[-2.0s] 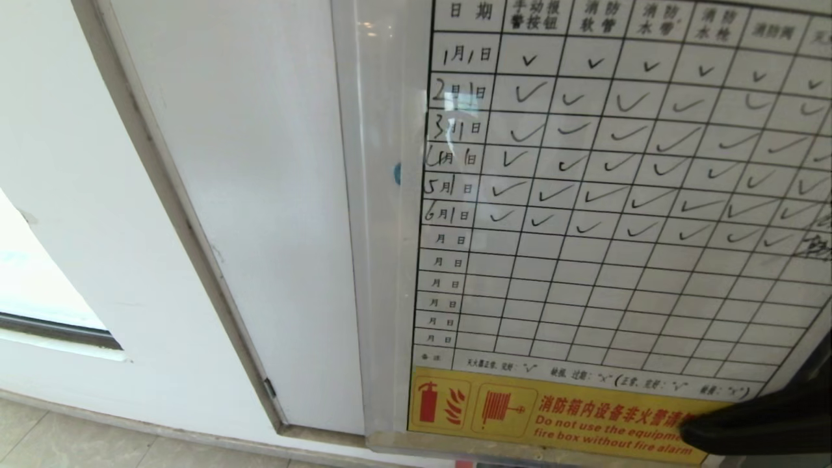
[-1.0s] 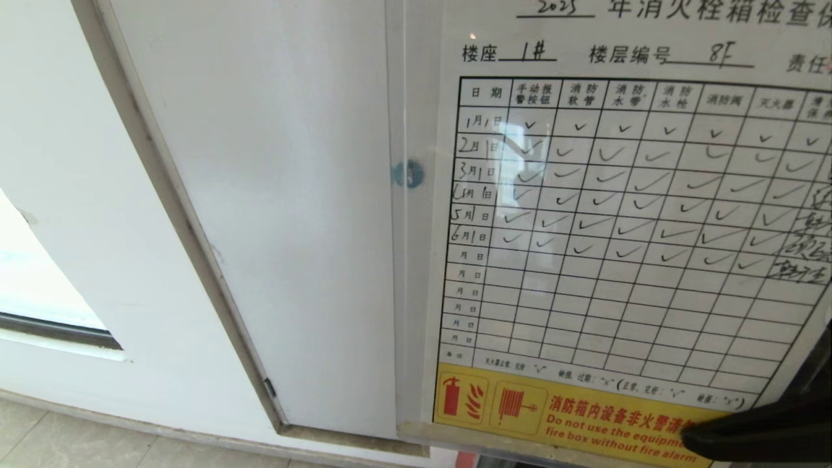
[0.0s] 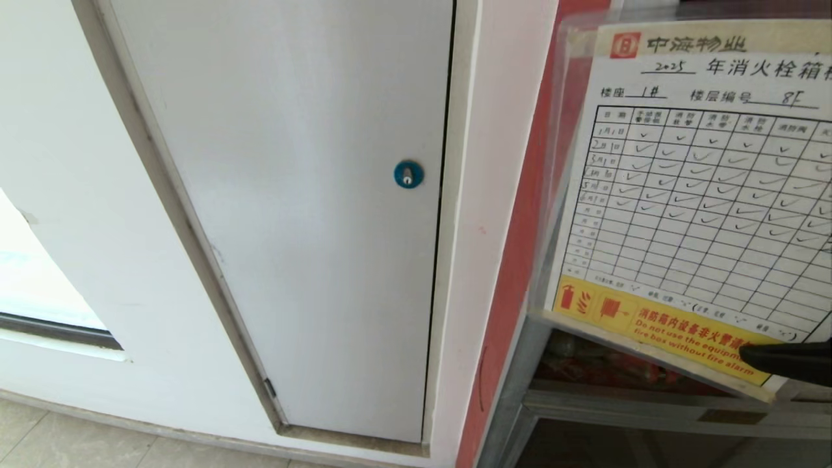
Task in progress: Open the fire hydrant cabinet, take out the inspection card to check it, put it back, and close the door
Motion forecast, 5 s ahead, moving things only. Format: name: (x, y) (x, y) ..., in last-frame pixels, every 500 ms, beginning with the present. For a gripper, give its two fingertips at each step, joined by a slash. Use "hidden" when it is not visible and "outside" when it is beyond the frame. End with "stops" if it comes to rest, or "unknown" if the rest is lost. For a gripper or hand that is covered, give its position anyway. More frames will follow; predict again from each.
laminated inspection card: (707, 204) (734, 207) (758, 202) (782, 198) (786, 222) (770, 235) (762, 236) (757, 233) (751, 230) (744, 230) (738, 230)
robot's right gripper: (723, 348)/(723, 345) (778, 326)/(779, 323) outside outside outside outside outside outside (831, 246)/outside (814, 263)/outside (814, 282)/outside

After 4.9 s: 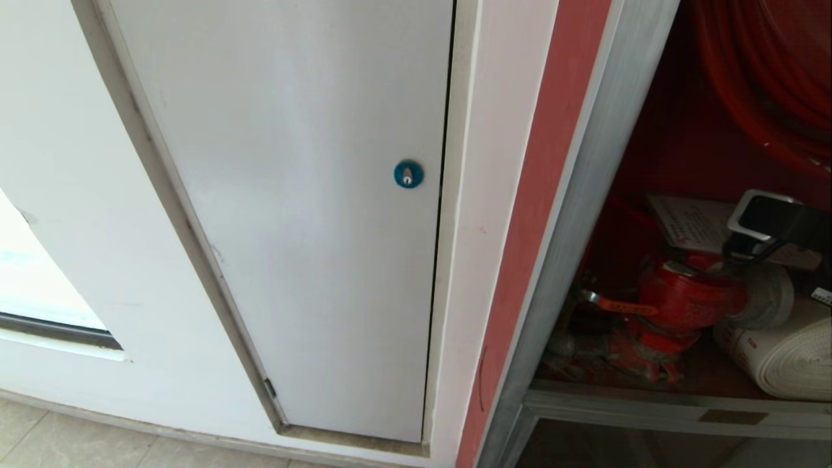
robot's right gripper: (813, 280)/outside (826, 300)/outside outside (724, 234)/outside outside outside outside outside outside outside outside

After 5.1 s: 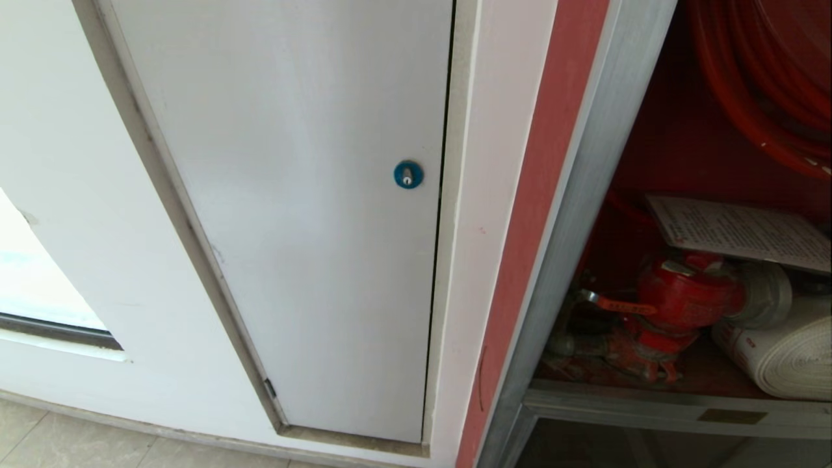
laminated inspection card: (741, 230) (741, 230) (741, 230) (741, 230) (741, 230) (741, 230) (741, 230) (741, 230) (740, 228) (726, 218) (679, 188)

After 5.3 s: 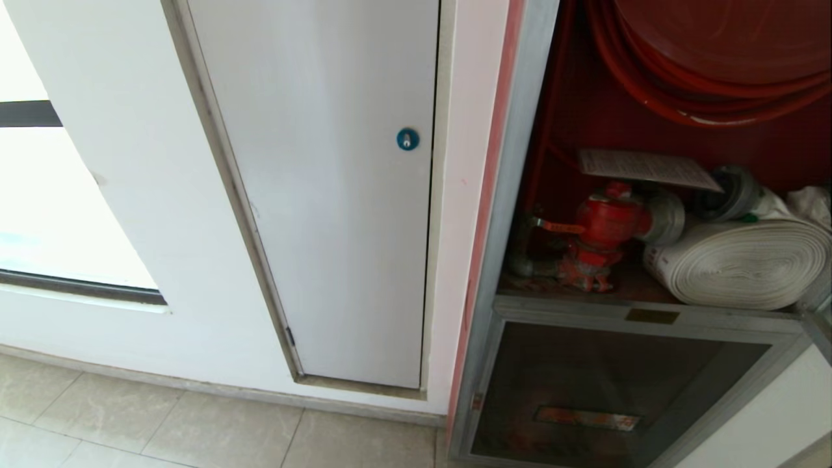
laminated inspection card: (647, 169) (619, 152) (595, 137) (586, 131) stops
frosted glass cabinet door: (823, 320) (811, 284) (801, 254) (797, 244) stops
robot's right gripper: outside outside outside outside outside outside/(670, 391) outside stops

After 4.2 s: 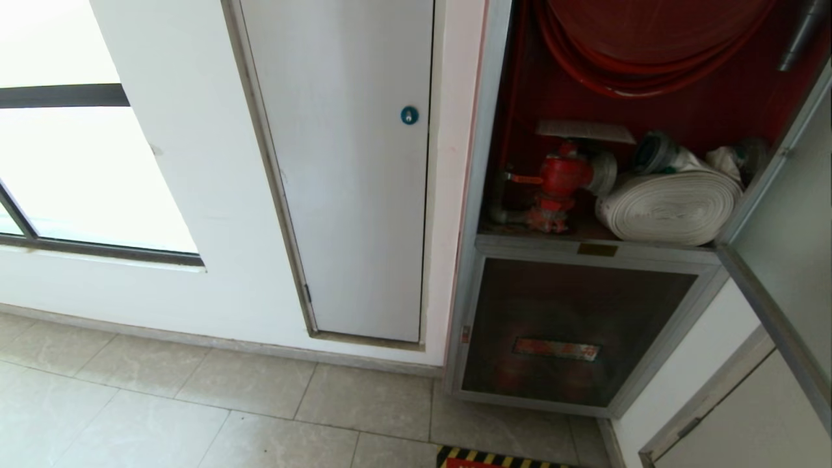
frosted glass cabinet door: (797, 244) (797, 244) (797, 244) (797, 244) (797, 244) (797, 244) (797, 244) (797, 244) (797, 250) (796, 259) (794, 267)

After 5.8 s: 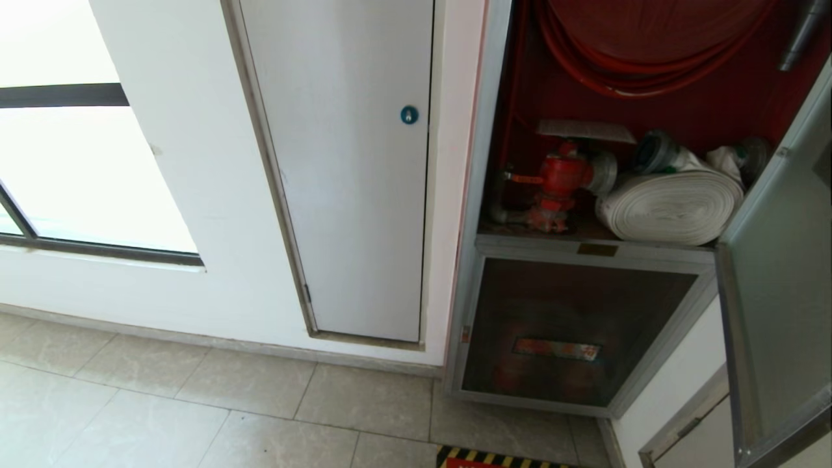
frosted glass cabinet door: (789, 276) (783, 259) (775, 237) (760, 215) (735, 170) (706, 137) (668, 126) (655, 122) stops
robot's right gripper: outside outside outside (825, 191)/(826, 192) (751, 157)/(752, 158) (675, 132)/(676, 133) (617, 122)/(618, 123) (586, 128)/(587, 128) (591, 126)/(592, 127) (646, 105)/(647, 106) (738, 93)/(739, 94)

